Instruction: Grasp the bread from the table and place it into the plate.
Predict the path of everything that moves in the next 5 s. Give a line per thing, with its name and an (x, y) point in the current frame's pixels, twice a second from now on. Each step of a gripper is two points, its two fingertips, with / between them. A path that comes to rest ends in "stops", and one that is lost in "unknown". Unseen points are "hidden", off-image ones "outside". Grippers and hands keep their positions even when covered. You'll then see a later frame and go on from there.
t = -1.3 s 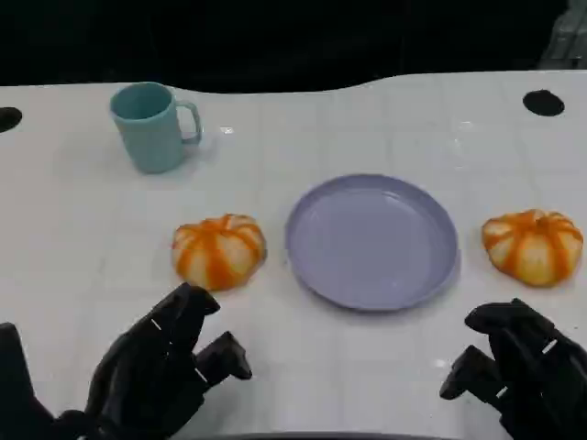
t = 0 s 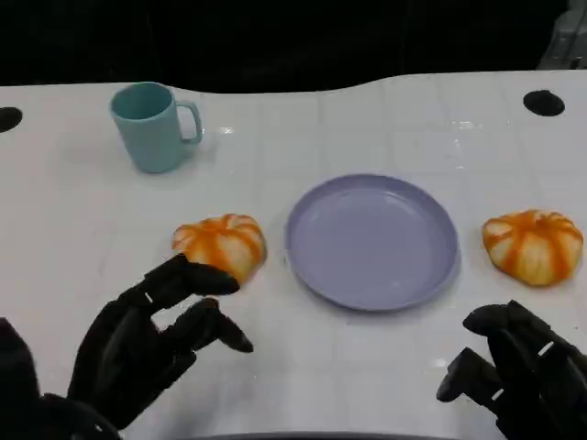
orange striped bread roll: (218, 251) (218, 251) (218, 251) (218, 251) (218, 251) (218, 251) (217, 251) (214, 247) (220, 232) (271, 207) (321, 182)
left black robot gripper: (250, 349)/(238, 286) (240, 333)/(255, 247) (230, 316)/(272, 208) (224, 301)/(267, 209) (220, 291)/(262, 212) (218, 286)/(257, 218) (217, 282)/(254, 224) (214, 277)/(252, 224) (219, 264)/(256, 216) (264, 242)/(304, 194) (309, 220)/(352, 172)

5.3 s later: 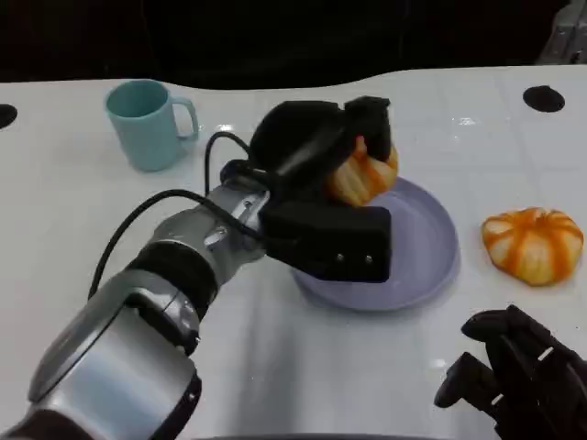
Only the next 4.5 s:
orange striped bread roll: (351, 168) (358, 203) (367, 239) (373, 262) stops
left black robot gripper: (337, 206)/(382, 159) (349, 237)/(392, 196) (356, 267)/(408, 209) (354, 270)/(427, 188) (350, 250)/(411, 174) (341, 243)/(357, 174) (312, 267)/(293, 201) (276, 320)/(242, 253) (268, 346)/(234, 281) (260, 372)/(225, 309)

